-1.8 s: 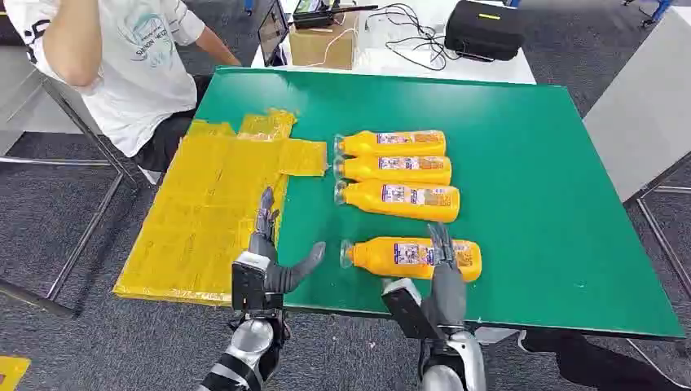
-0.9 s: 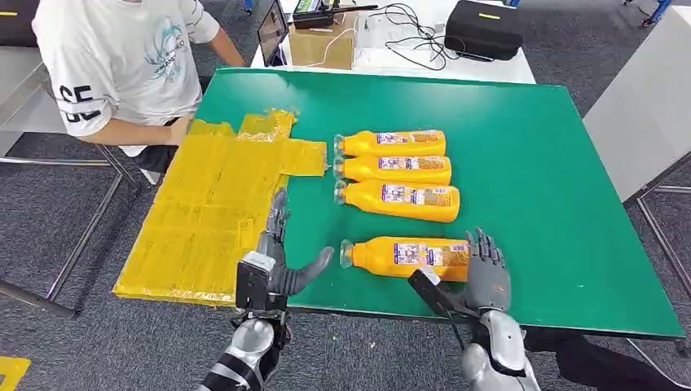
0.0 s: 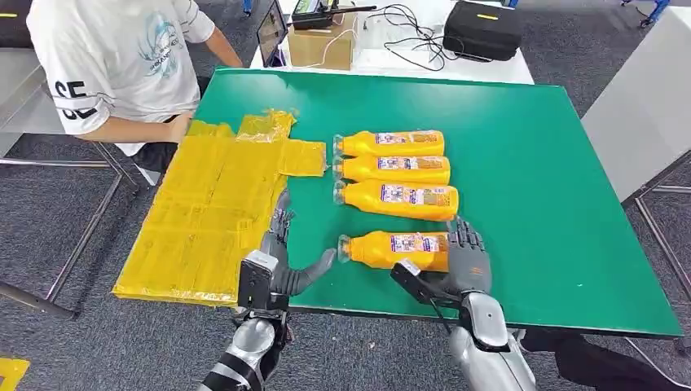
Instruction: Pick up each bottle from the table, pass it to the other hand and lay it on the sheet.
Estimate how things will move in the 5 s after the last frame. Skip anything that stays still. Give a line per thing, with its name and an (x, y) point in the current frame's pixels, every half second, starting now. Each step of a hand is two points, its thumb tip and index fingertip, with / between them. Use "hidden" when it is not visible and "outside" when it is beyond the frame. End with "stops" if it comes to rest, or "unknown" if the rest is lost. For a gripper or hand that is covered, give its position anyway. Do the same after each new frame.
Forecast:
orange detergent bottle: (409, 252) (401, 245) (392, 238) (358, 197) (335, 190) (307, 214) (294, 224) (282, 224) (237, 202) (216, 210) (206, 225)
left robot hand: (333, 252)/(286, 191) (331, 244)/(286, 183) (330, 237)/(285, 175) (309, 227)/(265, 173) (329, 241)/(296, 181) (323, 233)/(281, 199) (316, 231)/(270, 203) (301, 225)/(256, 199) (257, 214)/(239, 172) (246, 224)/(242, 182) (246, 238)/(245, 202)
right robot hand: (406, 270)/(450, 221) (404, 265)/(439, 225) (402, 260)/(428, 229) (363, 237)/(393, 199) (341, 232)/(368, 191) (310, 262)/(333, 218) (293, 278)/(322, 240) (286, 279)/(317, 218) (332, 239)/(380, 182) (349, 223)/(401, 167) (334, 226)/(382, 166)
human hand (person's right) on the left: (190, 114)/(198, 122) (190, 122)/(198, 129) (190, 129)/(198, 136) (216, 41)/(231, 48) (255, 39)/(271, 42) (205, 81)/(212, 88) (201, 111)/(207, 118) (217, 44)/(227, 52) (236, 45)/(251, 50) (244, 48)/(262, 53) (291, 111)/(310, 126)

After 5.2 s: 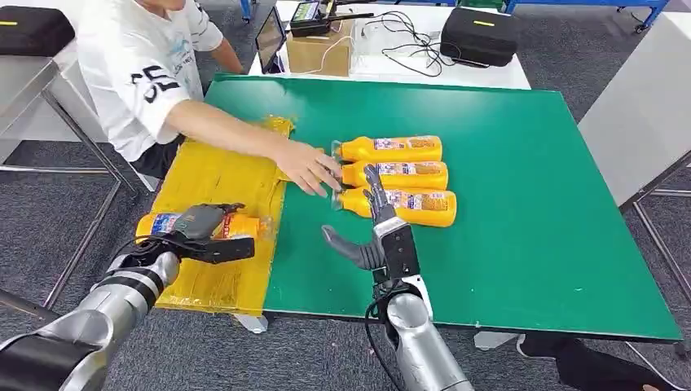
orange detergent bottle: (201, 228) (201, 228) (215, 236) (226, 239) (236, 239) (245, 240) (243, 206) (237, 165) (231, 123) stops
orange detergent bottle: (397, 205) (404, 256) (404, 263) (404, 266) (404, 266) (404, 266) (404, 266) (404, 266) (404, 266) (407, 266) (406, 249)
left robot hand: (244, 241)/(243, 206) (244, 241)/(240, 201) (247, 253)/(233, 194) (245, 253)/(232, 187) (240, 243)/(236, 181) (235, 234)/(239, 174) (246, 232)/(239, 171) (261, 231)/(238, 169) (275, 230)/(238, 167) stops
right robot hand: (325, 228)/(370, 165) (320, 230)/(360, 167) (327, 237)/(363, 175) (341, 245)/(376, 184) (361, 255)/(395, 193) (380, 264)/(413, 202) (387, 270)/(418, 212) (390, 275)/(419, 222) (393, 280)/(420, 231) (409, 282)/(441, 239) (416, 270)/(437, 234)
human hand (person's right) on the left: (322, 152)/(341, 173) (352, 238)/(342, 267) (329, 159)/(336, 172) (295, 147)/(304, 157) (253, 181)/(254, 196) (211, 214)/(204, 234) (217, 171)/(215, 189) (234, 110)/(241, 122) (250, 49)/(267, 55) stops

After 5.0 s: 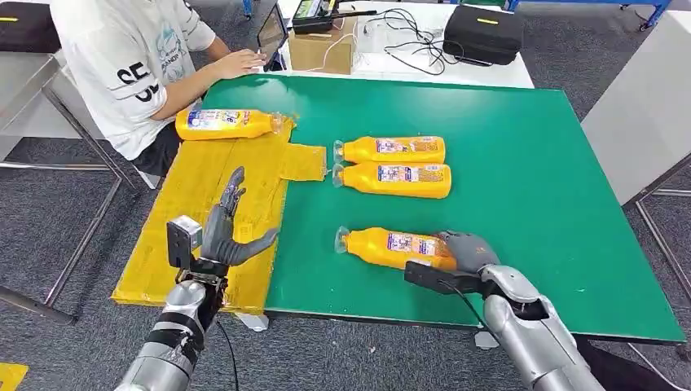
orange detergent bottle: (406, 249) (397, 239) (354, 186) (329, 180) (315, 204) (305, 219) (296, 216) (278, 209) (247, 207) (206, 212) (195, 222)
left robot hand: (278, 230)/(241, 168) (275, 228)/(240, 166) (311, 231)/(282, 170) (324, 235)/(293, 180) (323, 240)/(283, 194) (321, 243)/(276, 202) (313, 239)/(269, 199) (296, 228)/(255, 190) (270, 219)/(239, 185) (236, 216)/(222, 189) (229, 230)/(216, 200)
right robot hand: (416, 270)/(437, 234) (411, 258)/(432, 227) (360, 228)/(388, 190) (331, 231)/(361, 190) (316, 257)/(346, 215) (306, 273)/(336, 231) (307, 269)/(338, 224) (314, 260)/(348, 205) (322, 248)/(361, 189) (331, 236)/(377, 177) (327, 238)/(369, 177)
human hand (person's right) on the left: (250, 51)/(267, 57) (249, 51)/(266, 58) (251, 50)/(268, 56) (252, 49)/(269, 55) (252, 49)/(269, 54) (251, 49)/(268, 54) (250, 49)/(266, 55) (250, 49)/(266, 54) (249, 49)/(265, 54) (241, 48)/(255, 56) (227, 51)/(238, 67)

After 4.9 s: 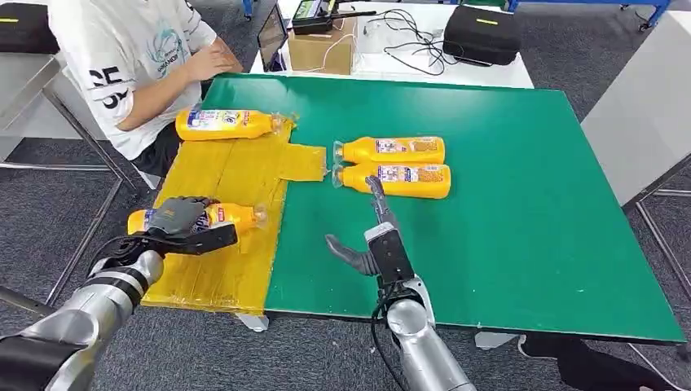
orange detergent bottle: (195, 223) (195, 221) (195, 219) (196, 213) (204, 190) (212, 166) (225, 145) stops
orange detergent bottle: (395, 179) (395, 179) (395, 195) (393, 257) (399, 256) (405, 255) (408, 253) (409, 247) (409, 243) (407, 234) (397, 221)
left robot hand: (229, 229)/(217, 201) (228, 234)/(213, 195) (228, 238)/(213, 192) (246, 229)/(218, 175) (260, 232)/(231, 177) (274, 234)/(243, 178) (283, 235)/(252, 179) (285, 234)/(255, 178) (283, 234)/(254, 178) (279, 232)/(247, 179) (279, 228)/(245, 176)
right robot hand: (328, 238)/(371, 177) (320, 238)/(361, 176) (320, 239)/(360, 179) (331, 245)/(371, 185) (344, 263)/(379, 203) (357, 280)/(386, 221) (369, 285)/(398, 229) (382, 262)/(410, 214) (383, 258)/(408, 215) (384, 249)/(405, 211) (377, 238)/(395, 202)
human hand (person's right) on the left: (219, 46)/(232, 62) (259, 69)/(263, 86) (344, 167)/(343, 190) (331, 227)/(326, 253) (283, 189)/(281, 216) (236, 152)/(235, 179) (207, 106)/(212, 127) (186, 35)/(195, 45) (195, 25)/(202, 24) (193, 19)/(203, 24) (192, 15)/(205, 24)
human hand (person's left) on the right: outside outside outside outside outside outside outside outside (156, 41)/(162, 58) (145, 38)/(149, 54) (137, 34)/(139, 51)

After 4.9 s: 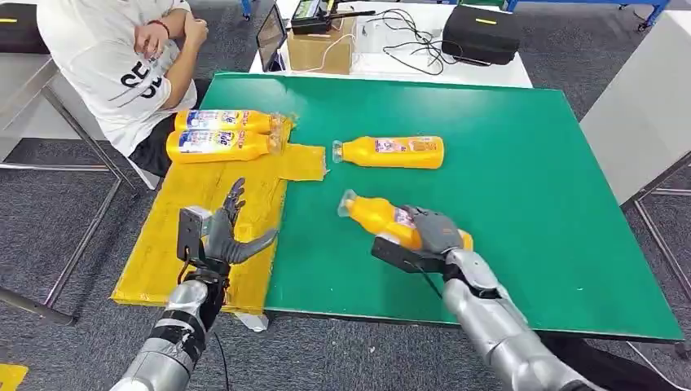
orange detergent bottle: (406, 227) (359, 198) (322, 189) (302, 200) (297, 210) (297, 216) (281, 203) (240, 176) (233, 174) (229, 196) (219, 208)
orange detergent bottle: (392, 151) (392, 151) (392, 151) (392, 151) (392, 151) (392, 151) (392, 151) (394, 154) (399, 183) (393, 247) (391, 253)
left robot hand: (275, 231)/(242, 179) (292, 215)/(259, 164) (305, 219)/(278, 164) (315, 213)/(274, 173) (312, 209)/(287, 176) (310, 208)/(298, 177) (301, 195)/(283, 164) (275, 173)/(256, 140) (272, 183)/(269, 149) (271, 216)/(279, 191) (263, 230)/(270, 207)
right robot hand: (384, 242)/(402, 207) (348, 221)/(370, 179) (313, 216)/(336, 171) (296, 225)/(317, 187) (289, 237)/(312, 202) (289, 244)/(316, 198) (313, 233)/(346, 171) (349, 210)/(394, 157) (354, 205)/(401, 152) (346, 207)/(389, 151) (331, 211)/(372, 153)
human hand (person's right) on the left: (191, 15)/(204, 24) (195, 13)/(207, 24) (196, 13)/(209, 24) (197, 15)/(210, 24) (199, 15)/(214, 23) (193, 26)/(208, 33) (211, 51)/(216, 58) (290, 87)/(284, 99) (382, 185)/(369, 201) (350, 222)/(335, 240) (246, 112)/(247, 129)
human hand (person's left) on the right: (137, 35)/(138, 51) (139, 34)/(141, 50) (138, 36)/(141, 51) (136, 39)/(140, 54) (135, 41)/(139, 56) (140, 45)/(143, 59) (148, 50)/(149, 64) outside outside outside outside

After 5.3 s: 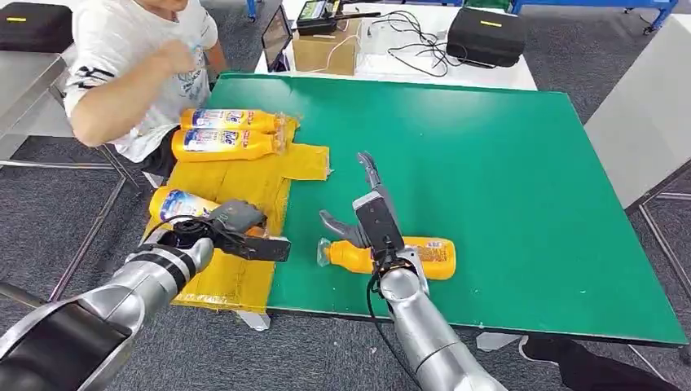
orange detergent bottle: (213, 215) (215, 217) (215, 213) (215, 213) (215, 213) (215, 213) (214, 209) (214, 188) (215, 173) stops
orange detergent bottle: (390, 256) (390, 256) (390, 256) (394, 253) (398, 251) (401, 247) (403, 240) (383, 216) (346, 174) (329, 169) (312, 188)
left robot hand: (259, 239)/(265, 217) (270, 241)/(283, 205) (278, 243)/(274, 176) (284, 236)/(274, 170) (290, 228)/(274, 164) (296, 225)/(278, 163) (299, 229)/(283, 169) (303, 224)/(285, 168) (317, 217)/(296, 163) (331, 215)/(304, 168) (337, 216)/(298, 177)
right robot hand: (322, 213)/(362, 153) (320, 217)/(356, 161) (328, 240)/(358, 179) (355, 249)/(385, 195) (381, 259)/(412, 210) (403, 261)/(430, 220) (414, 253)/(434, 223) (398, 240)/(416, 209) (363, 226)/(383, 184) (339, 227)/(364, 183) (316, 243)/(342, 202)
human hand (person's right) on the left: (184, 45)/(193, 62) (127, 36)/(146, 30) outside outside outside outside (172, 109)/(178, 127) (169, 159)/(171, 183) (162, 143)/(167, 163) (178, 132)/(184, 141) (177, 134)/(184, 143)

